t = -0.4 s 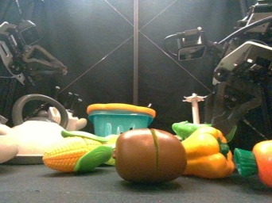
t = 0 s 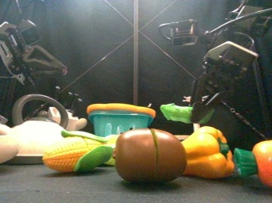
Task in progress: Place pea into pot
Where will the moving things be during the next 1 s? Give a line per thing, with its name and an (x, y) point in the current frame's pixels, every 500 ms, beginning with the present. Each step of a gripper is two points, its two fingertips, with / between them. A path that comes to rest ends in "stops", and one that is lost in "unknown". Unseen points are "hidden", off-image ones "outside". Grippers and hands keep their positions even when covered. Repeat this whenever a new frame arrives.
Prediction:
green toy pea pod: (186, 114) (174, 114) (175, 128)
robot's right gripper: (192, 113)/(190, 112) (174, 113)/(178, 111) (172, 121)/(179, 120)

